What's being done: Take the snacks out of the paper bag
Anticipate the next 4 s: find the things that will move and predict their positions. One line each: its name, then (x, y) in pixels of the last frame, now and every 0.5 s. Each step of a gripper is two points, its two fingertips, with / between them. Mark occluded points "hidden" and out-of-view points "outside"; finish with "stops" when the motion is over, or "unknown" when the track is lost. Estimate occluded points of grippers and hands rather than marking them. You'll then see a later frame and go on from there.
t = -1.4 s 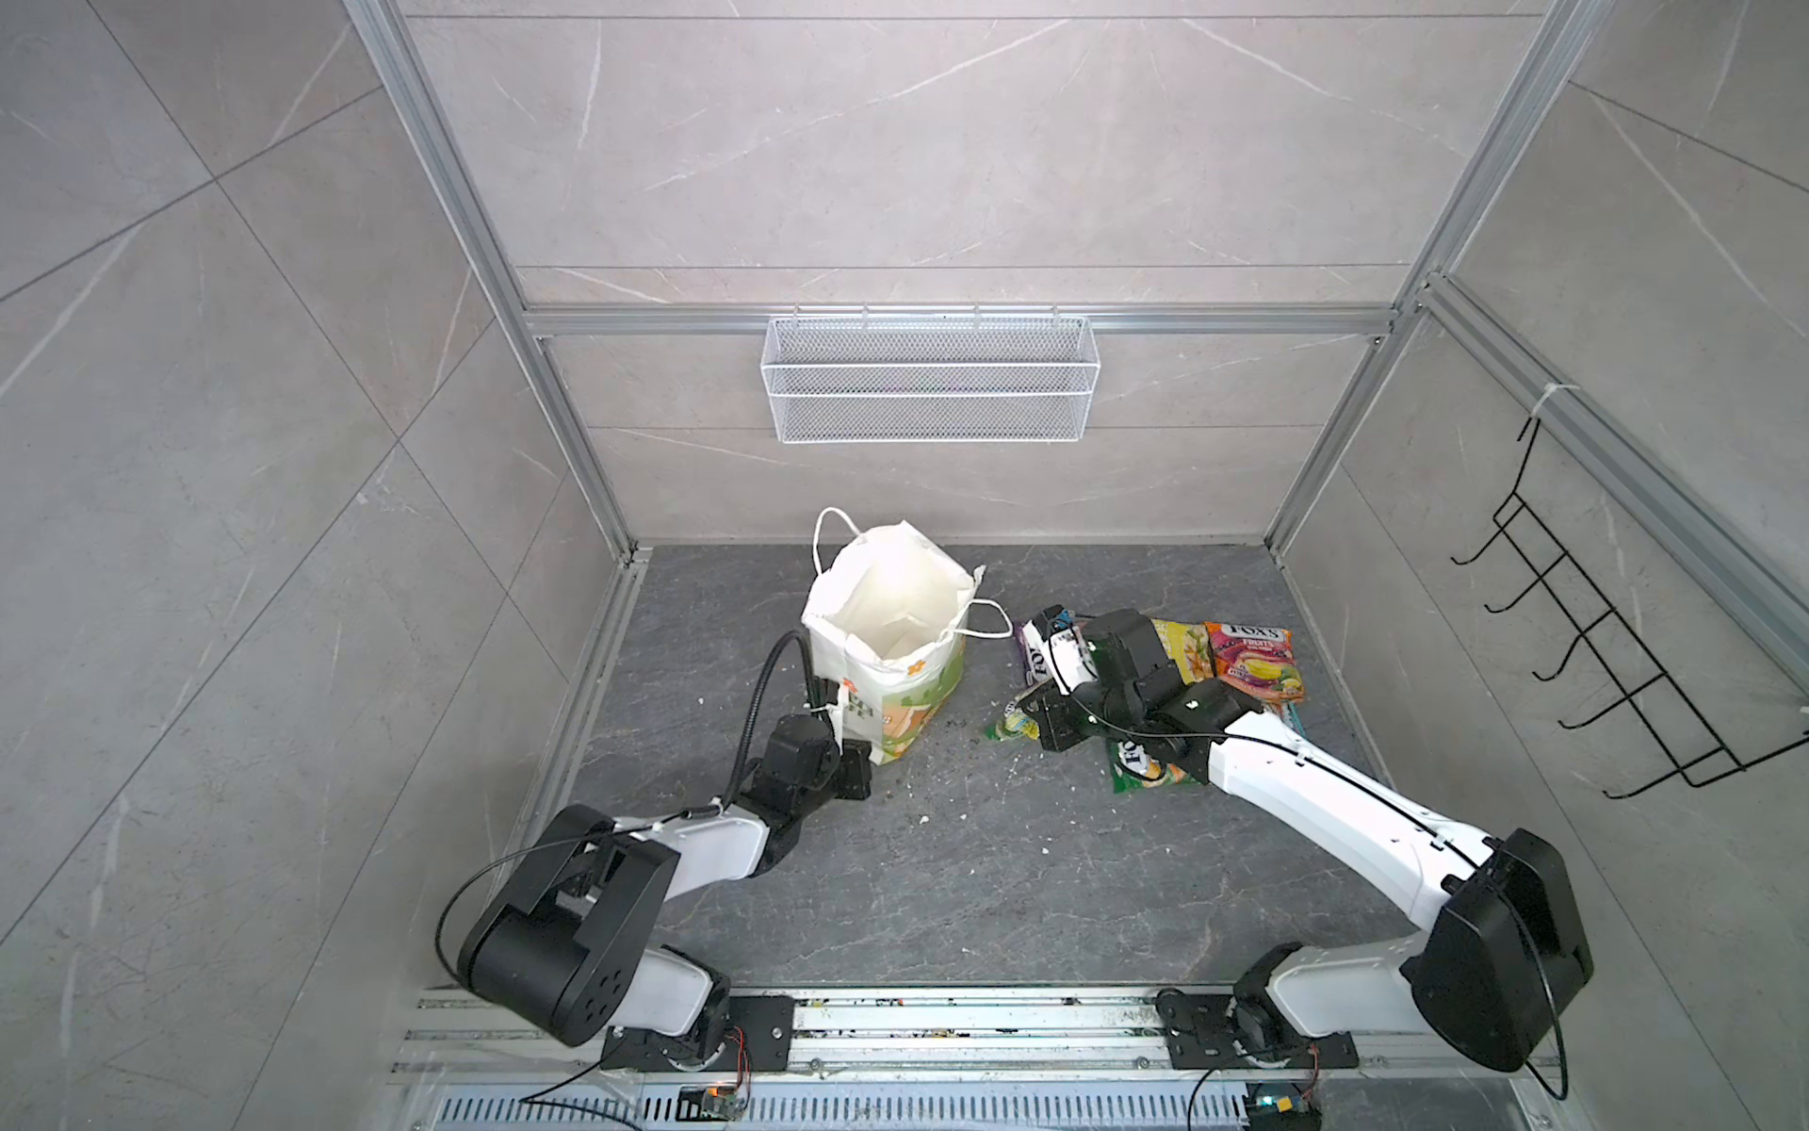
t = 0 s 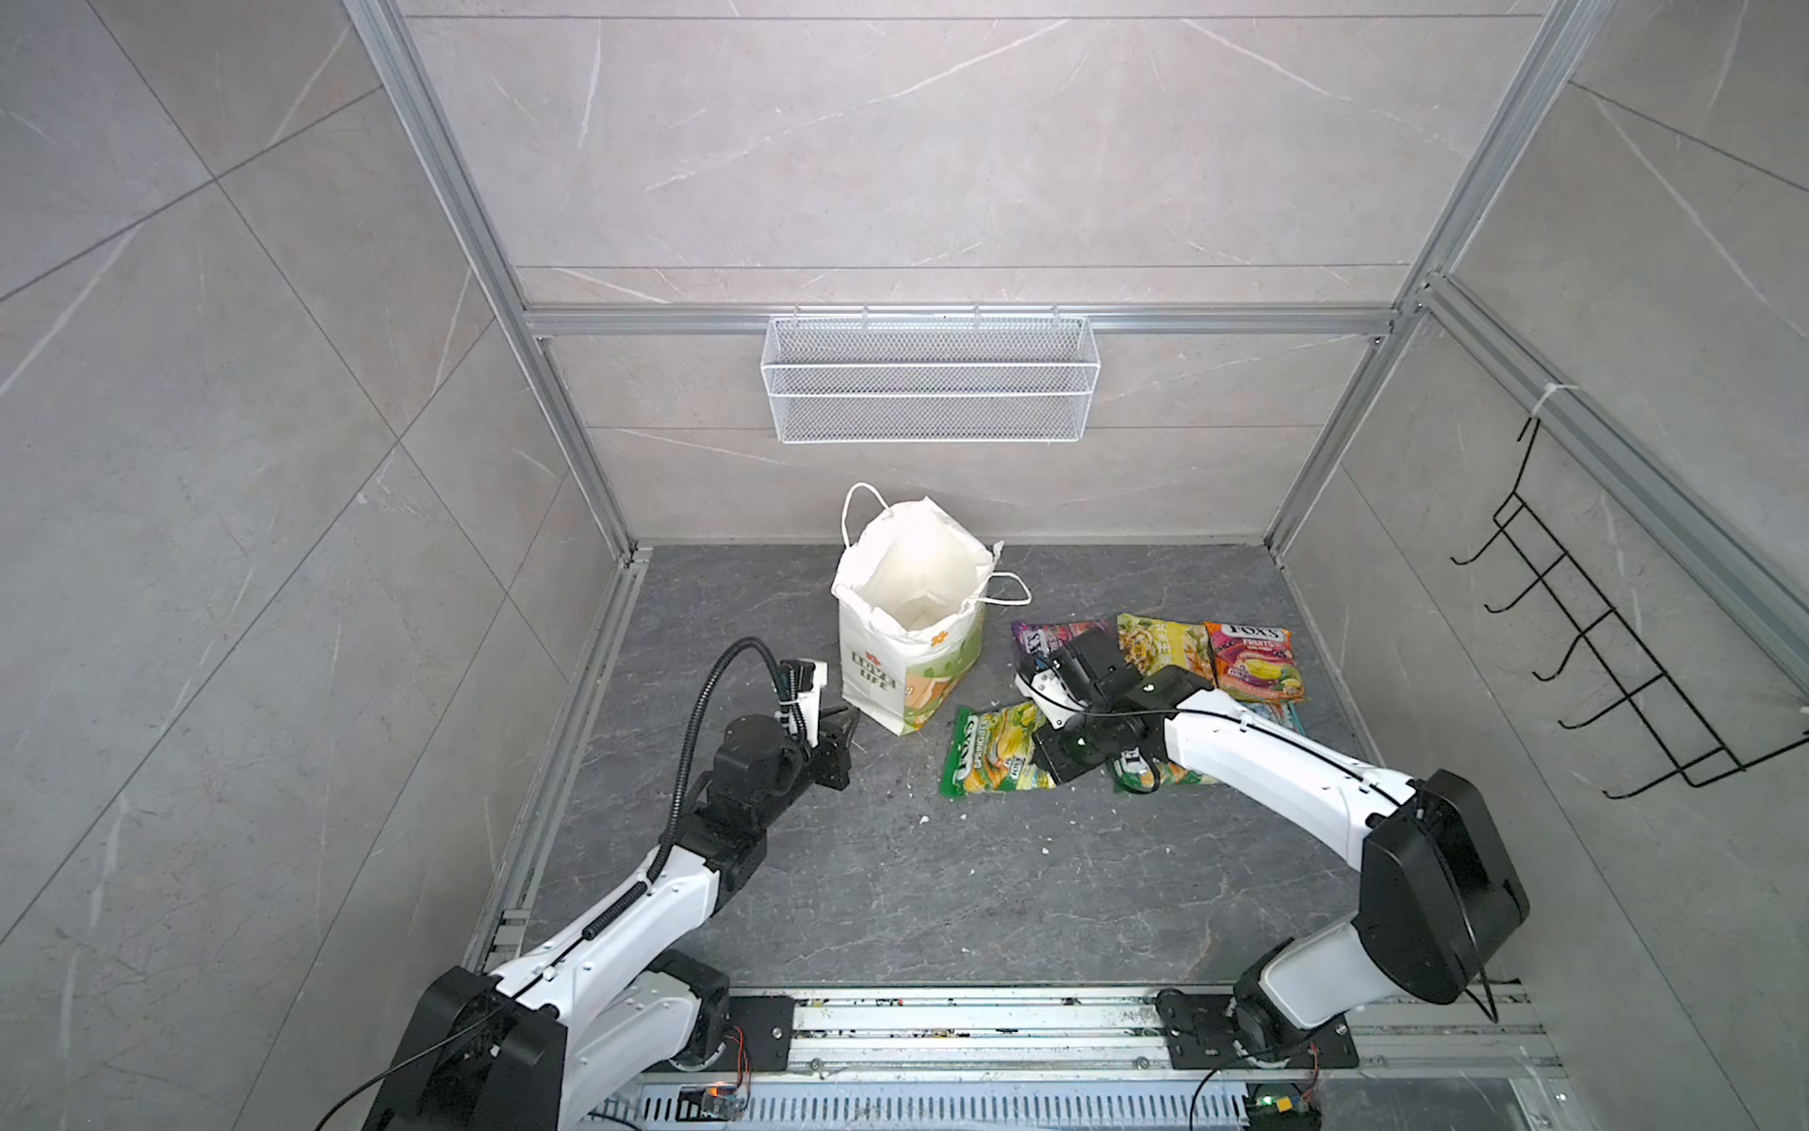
green and yellow candy packet: (1001, 749) (1015, 749) (1036, 745) (1049, 744) stops
left gripper: (828, 710)/(856, 718) (828, 700)/(859, 706) (828, 707)/(857, 713) (828, 710)/(856, 718) (820, 697)/(854, 706) (754, 698)/(818, 698) (665, 735)/(762, 723) stops
right gripper: (1037, 746)/(1049, 769) (1051, 739)/(1063, 764) (1066, 733)/(1077, 761) (1075, 732)/(1086, 761) (1094, 714)/(1103, 747) (1129, 700)/(1171, 721) (1146, 718)/(1245, 716) stops

